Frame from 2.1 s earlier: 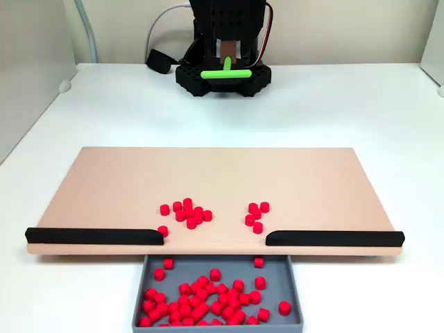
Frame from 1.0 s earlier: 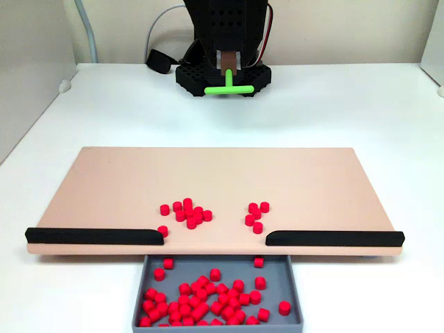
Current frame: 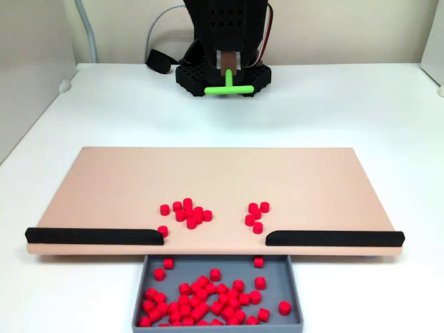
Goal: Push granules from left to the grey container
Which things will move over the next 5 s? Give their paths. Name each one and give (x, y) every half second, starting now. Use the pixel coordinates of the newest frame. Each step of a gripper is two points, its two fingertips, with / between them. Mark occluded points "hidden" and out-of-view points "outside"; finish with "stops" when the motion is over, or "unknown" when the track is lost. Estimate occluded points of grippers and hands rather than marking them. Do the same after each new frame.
green T-shaped pusher with brown handle: (229, 75) (229, 75) (242, 77) (263, 80) (272, 109) (314, 136) (324, 153) (334, 183) (324, 200) (316, 210) (310, 212)
black gripper: (216, 67)/(241, 67) (216, 67)/(241, 67) (231, 69)/(257, 69) (255, 71)/(282, 73) (279, 92)/(305, 104) (330, 120)/(353, 137) (350, 139)/(367, 159) (366, 171)/(378, 193) (356, 187)/(367, 212) (349, 199)/(359, 224) (343, 199)/(353, 225)

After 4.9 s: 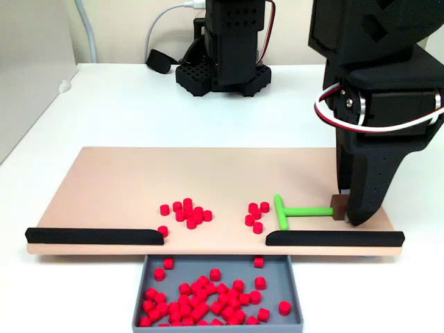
green T-shaped pusher with brown handle: (312, 212) (306, 213) (296, 215) (289, 217) (285, 219) (280, 222) (274, 225) (269, 227) (265, 229) (264, 232) (263, 181)
red granule: (253, 207) (253, 207) (246, 208) (239, 209) (233, 209) (230, 209) stops
red granule: (264, 207) (264, 207) (255, 207) (248, 207) (242, 208) (239, 209) stops
red granule: (256, 214) (256, 214) (255, 214) (249, 214) (244, 215) (238, 217) (230, 219) (224, 220) (220, 221) stops
red granule: (250, 220) (250, 220) (250, 220) (249, 220) (246, 222) (240, 223) (233, 225) (226, 227) (218, 230) (215, 232) (214, 232)
red granule: (257, 228) (257, 228) (257, 228) (252, 228) (248, 229) (243, 231) (236, 233) (230, 235) (224, 238) (212, 259) (207, 272)
black gripper: (344, 199)/(354, 225) (338, 200)/(349, 226) (329, 202)/(339, 228) (322, 203)/(333, 229) (317, 203)/(329, 229) (311, 204)/(325, 230) (304, 205)/(319, 230) (296, 206)/(314, 230) (288, 206)/(309, 230) (281, 208)/(306, 230) (268, 162)/(295, 176)

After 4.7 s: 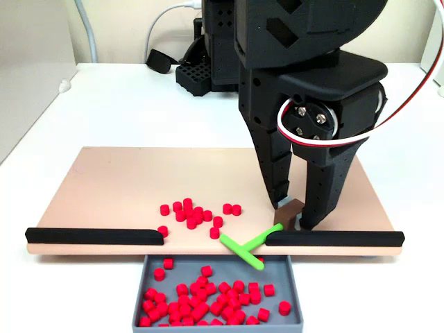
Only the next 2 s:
green T-shaped pusher with brown handle: (264, 233) (262, 146) (252, 78) (222, 83) (225, 83)
black gripper: (279, 209)/(305, 230) (260, 131)/(289, 141) (238, 71)/(268, 71) (210, 76)/(238, 77) (213, 76)/(241, 77)

